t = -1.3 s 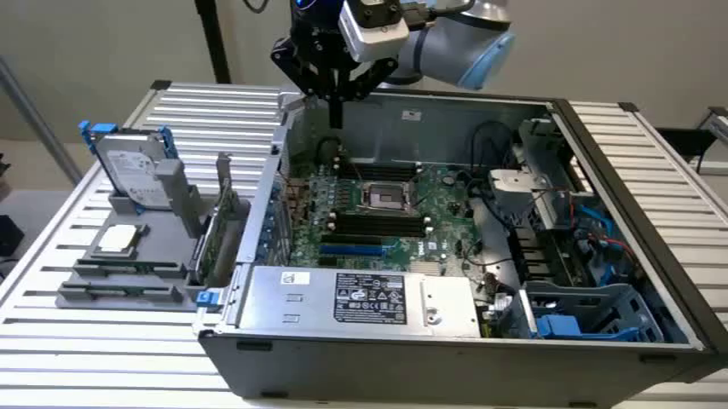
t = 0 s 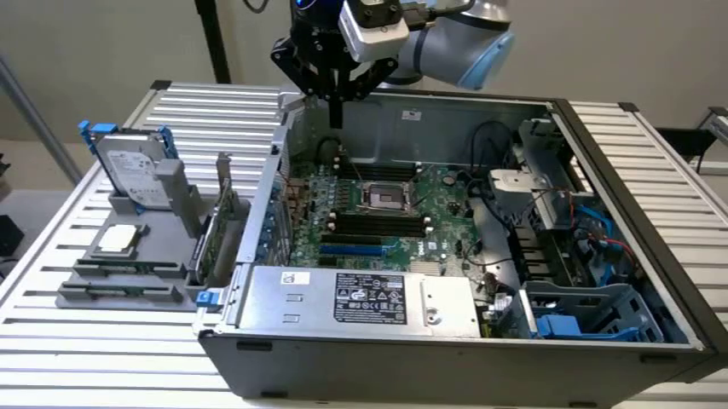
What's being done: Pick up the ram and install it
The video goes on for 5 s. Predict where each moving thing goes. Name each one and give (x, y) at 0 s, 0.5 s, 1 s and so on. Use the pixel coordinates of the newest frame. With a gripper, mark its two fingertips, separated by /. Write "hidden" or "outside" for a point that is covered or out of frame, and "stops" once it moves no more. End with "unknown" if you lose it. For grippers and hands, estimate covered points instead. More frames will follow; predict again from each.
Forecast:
gripper: (337, 122)/(337, 122) (328, 122)/(327, 122) (309, 123)/(308, 123) (289, 123)/(288, 123) (269, 124)/(268, 123) (248, 124)/(248, 124) (228, 124)/(228, 124) (208, 124)/(207, 124) (188, 125)/(187, 125) (168, 126)/(167, 126) (148, 128)/(148, 128)

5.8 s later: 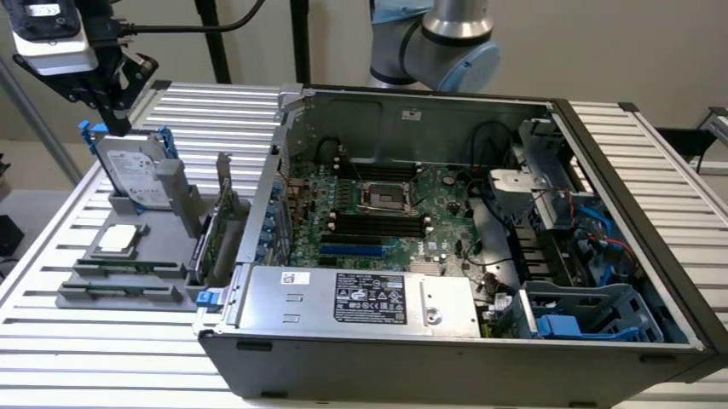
gripper: (121, 130)/(121, 130) (112, 135)/(111, 135) (104, 148)/(103, 148) (96, 162)/(95, 162) (91, 170)/(91, 170) (91, 172)/(90, 172) stops

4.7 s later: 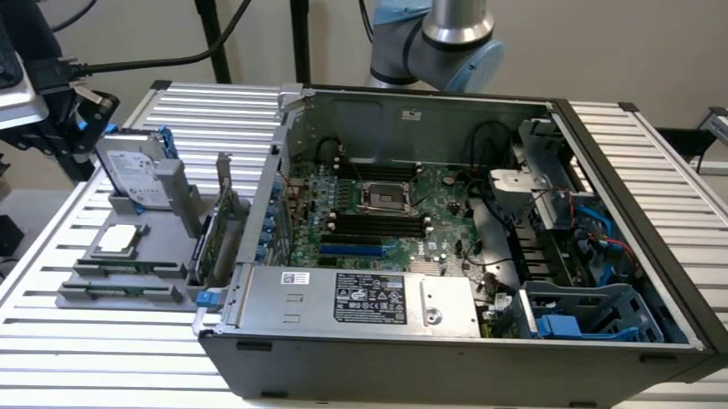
gripper: (87, 174)/(86, 174) (86, 174)/(85, 174) (85, 175)/(84, 175) (85, 177)/(84, 177) (85, 178)/(84, 178) (85, 180)/(84, 180) (85, 182)/(85, 182) (86, 184)/(85, 185) (86, 186)/(85, 187) stops

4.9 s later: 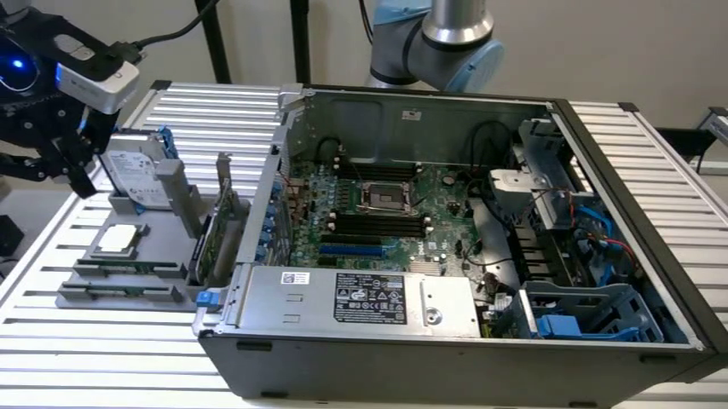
gripper: (87, 190)/(86, 190) (88, 193)/(87, 193) (89, 195)/(88, 196) (90, 198)/(90, 198) (92, 201)/(91, 202) (95, 204)/(94, 205) (98, 205)/(98, 206) (99, 203)/(99, 203) (91, 204)/(91, 204) (79, 210)/(79, 211) (78, 214)/(74, 220)

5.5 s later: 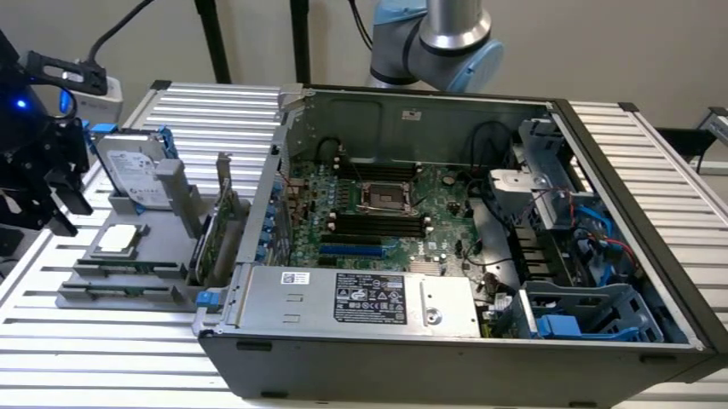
gripper: (82, 212)/(69, 231) (86, 217)/(73, 237) (90, 222)/(77, 242) (93, 228)/(81, 247) (97, 232)/(85, 252) (100, 237)/(88, 256) (103, 242)/(92, 261) (106, 247)/(95, 266) (108, 253)/(97, 272) (110, 260)/(100, 279) (113, 265)/(103, 284)

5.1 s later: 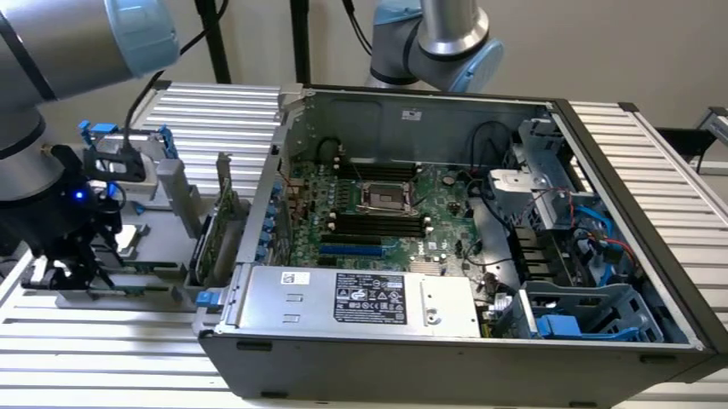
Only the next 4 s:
gripper: (114, 266)/(104, 285) (118, 271)/(108, 289) (123, 275)/(113, 293) (127, 278)/(117, 297) stops

